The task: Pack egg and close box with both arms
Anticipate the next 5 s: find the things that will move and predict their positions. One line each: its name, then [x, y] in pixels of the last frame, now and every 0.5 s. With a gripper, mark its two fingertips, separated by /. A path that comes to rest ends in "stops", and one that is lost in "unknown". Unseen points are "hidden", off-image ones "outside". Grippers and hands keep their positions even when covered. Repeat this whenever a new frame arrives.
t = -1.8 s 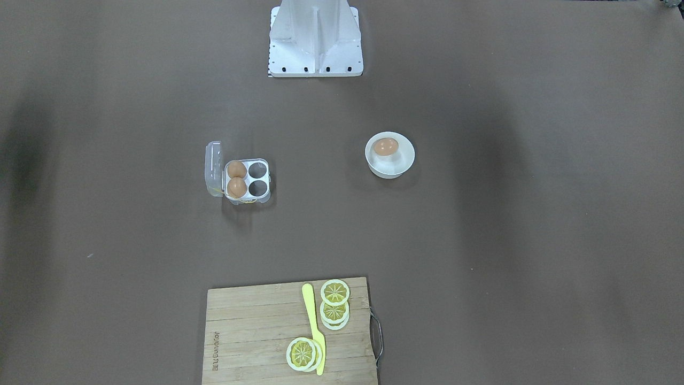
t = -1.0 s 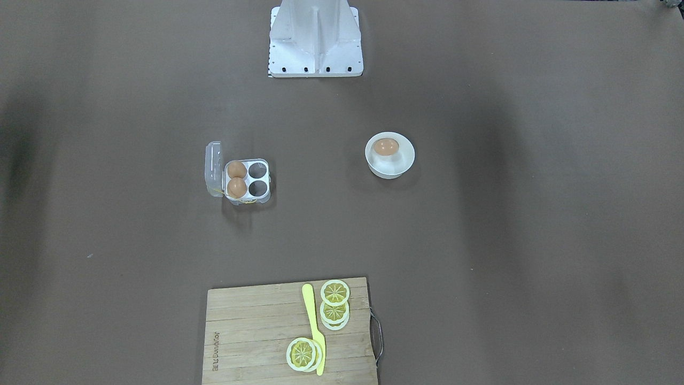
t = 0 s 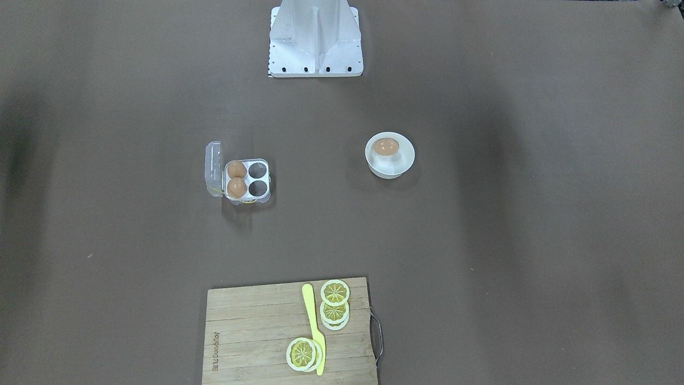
robot's left gripper: outside outside outside outside/[654, 177] [579, 170]/[544, 175] [484, 152]/[455, 169] [427, 141]/[405, 165] [424, 143]/[405, 167] [428, 146]/[407, 164] [424, 149]/[409, 169] [405, 144]/[395, 160]

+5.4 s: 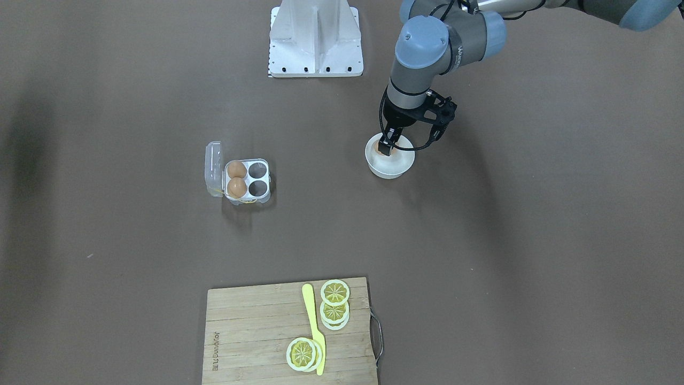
brown egg: [386, 147] [387, 147] [388, 147] [389, 147] [389, 147] [390, 148] [390, 149] [389, 149] [384, 147] [372, 144] [342, 158]
robot's left gripper: [396, 138]/[386, 154] [393, 136]/[383, 154] [395, 140]/[386, 157] [391, 137]/[382, 156] [390, 136]/[381, 155] [390, 139]/[381, 157] [389, 140]/[380, 156] [387, 141]/[380, 154] [390, 141]/[379, 151] [389, 138]/[372, 142] [344, 160]/[326, 150]

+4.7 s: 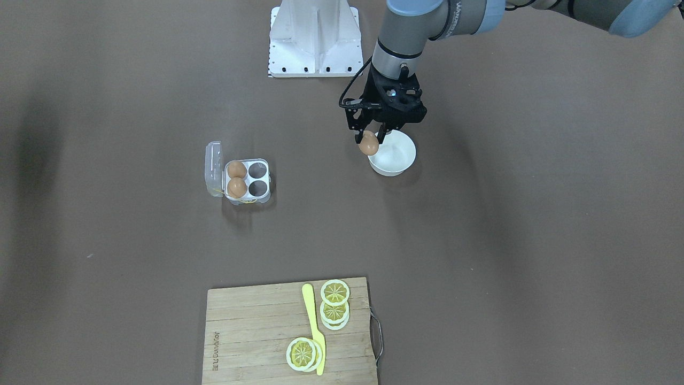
brown egg: [369, 143] [330, 165] [303, 173] [284, 172] [265, 171] [255, 170] stops
robot's left gripper: [379, 142]/[360, 142] [334, 171]/[318, 158] [301, 173]/[288, 159] [273, 167]/[260, 155] [271, 173]/[258, 160] [262, 176]/[249, 164] [260, 171]/[249, 158] [260, 171]/[249, 158] [259, 172]/[248, 159] [266, 175]/[243, 148] [265, 175]/[243, 147]

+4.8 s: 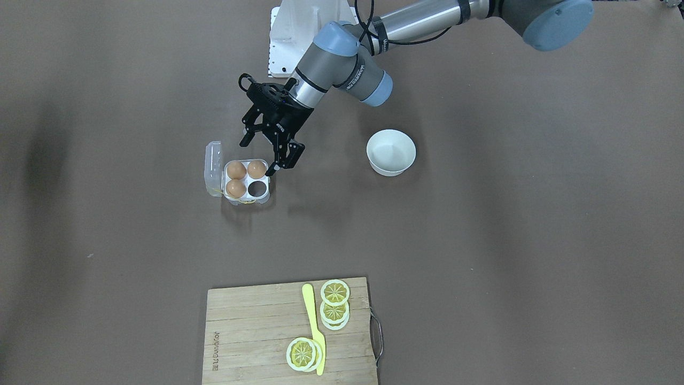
robot's left gripper: [266, 175]/[243, 148] [274, 181]/[250, 155] [369, 217]/[333, 196] [524, 230]/[477, 218] [631, 210]/[584, 208] [669, 196]/[627, 199] [671, 194]/[630, 197] [680, 191]/[641, 195] outside/[660, 194] outside outside
robot's right gripper: outside outside outside [41, 221]/outside [127, 199]/[104, 204] [183, 183]/[183, 183] [222, 166]/[222, 166] [245, 164]/[245, 164] [191, 188]/[191, 188] [58, 208]/[51, 209] outside

